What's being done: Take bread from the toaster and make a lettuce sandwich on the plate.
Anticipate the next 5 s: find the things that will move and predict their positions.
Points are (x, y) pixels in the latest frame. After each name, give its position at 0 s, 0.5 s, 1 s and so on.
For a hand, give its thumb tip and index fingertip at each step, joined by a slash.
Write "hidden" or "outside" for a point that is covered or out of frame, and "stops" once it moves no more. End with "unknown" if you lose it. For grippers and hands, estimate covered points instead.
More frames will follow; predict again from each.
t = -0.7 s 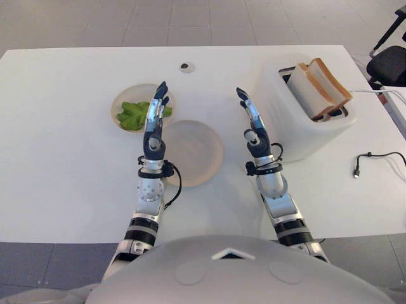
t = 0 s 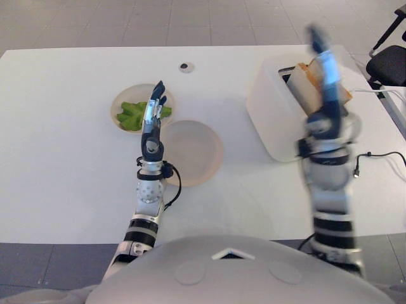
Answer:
white bread slice: (324, 87) (323, 74) (323, 62) (284, 80) (190, 146) (172, 157) (175, 160) (175, 160) (173, 157) (174, 157) (176, 162)
white bread slice: (310, 94) (312, 93) (314, 93) (317, 93) (320, 92) stops
green lettuce leaf: (142, 115) (142, 115) (142, 115) (142, 115) (141, 113) (141, 113) (141, 111) (139, 113) (137, 109) (139, 109) (150, 120)
round grey-beige plate: (188, 153) (188, 153) (187, 153) (187, 153) (185, 153) (175, 160) (174, 161) (175, 161) (172, 154) (173, 155) (175, 159)
left robot hand: (152, 146)/(161, 81) (152, 146)/(159, 81) (151, 145)/(158, 81) (149, 140)/(148, 84) (147, 127)/(126, 92) (144, 122)/(129, 98) (141, 120)/(136, 101) (178, 143)/(184, 113) (166, 135)/(156, 100) (149, 120)/(137, 98) (147, 122)/(150, 109)
right robot hand: (310, 123)/(311, 27) (325, 98)/(333, 33) (340, 73)/(355, 39) (306, 79)/(322, 65) (199, 131)/(207, 119) (193, 154)/(195, 126) (205, 146)/(207, 103) (222, 137)/(228, 82) (244, 129)/(255, 69) (237, 132)/(245, 76) (237, 131)/(245, 75)

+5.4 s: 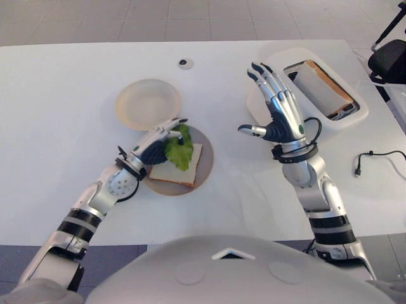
white bread slice: (176, 163) (180, 172) (179, 172) (179, 172) (179, 173) (179, 175) (179, 176) (179, 176) (179, 177) (187, 165) (205, 130)
white bread slice: (322, 91) (320, 92) (319, 92) (306, 67) (276, 75) (220, 134) (196, 158) (195, 160) (194, 161) (202, 151) (217, 117)
green lettuce leaf: (178, 147) (183, 158) (182, 161) (182, 161) (182, 162) (181, 163) (181, 164) (180, 164) (180, 165) (188, 155) (205, 121)
round grey-beige plate: (176, 160) (180, 168) (180, 168) (180, 168) (180, 169) (181, 170) (182, 171) (182, 172) (181, 172) (190, 161) (207, 127)
left robot hand: (176, 142)/(181, 137) (185, 174)/(192, 137) (173, 191)/(190, 130) (136, 175)/(140, 108) (127, 171)/(126, 112) (161, 183)/(166, 152) (162, 189)/(168, 173) (141, 191)/(145, 181) (118, 200)/(122, 194) (145, 204)/(150, 197) (191, 163)/(194, 156)
right robot hand: (238, 129)/(247, 72) (275, 120)/(294, 58) (320, 104)/(344, 64) (319, 77)/(344, 48) (294, 81)/(316, 61) (232, 133)/(244, 119) (215, 155)/(220, 144) (229, 156)/(229, 147) (242, 180)/(237, 172) (227, 206)/(223, 197) (224, 167)/(221, 159)

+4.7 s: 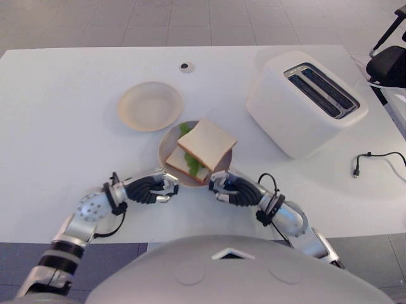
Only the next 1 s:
white bread slice: (193, 158) (213, 112) (213, 112)
white bread slice: (207, 144) (224, 99) (224, 100)
green lettuce leaf: (193, 149) (213, 103) (213, 103)
round grey-beige plate: (195, 154) (215, 108) (215, 108)
left robot hand: (171, 197)/(176, 189) (204, 140)/(206, 133) (147, 131)/(167, 90)
right robot hand: (214, 193)/(211, 184) (231, 150)/(228, 142) (246, 146)/(233, 118)

